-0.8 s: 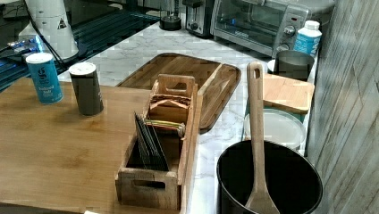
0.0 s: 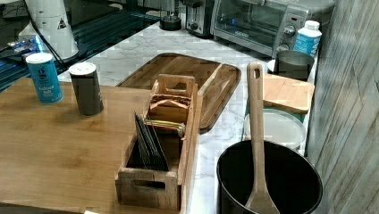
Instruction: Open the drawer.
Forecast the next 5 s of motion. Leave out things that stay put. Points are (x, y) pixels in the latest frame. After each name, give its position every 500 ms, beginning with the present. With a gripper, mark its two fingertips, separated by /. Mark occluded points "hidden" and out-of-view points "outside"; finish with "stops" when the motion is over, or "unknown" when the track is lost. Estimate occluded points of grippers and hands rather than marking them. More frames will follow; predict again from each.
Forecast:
black robot gripper: outside outside (130, 69)/(150, 57) (123, 70)/(141, 58) (125, 73)/(141, 61) (130, 77)/(144, 65) (131, 83)/(144, 72) (126, 90)/(139, 81) (121, 98)/(134, 90) (129, 90)/(140, 82) (136, 82)/(146, 74)

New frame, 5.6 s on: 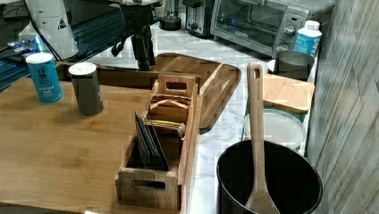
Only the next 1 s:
wooden drawer: (108, 121) (112, 114) (116, 106)
black robot gripper: (145, 72)/(152, 64) (148, 66)/(157, 59) (151, 60)/(163, 54)

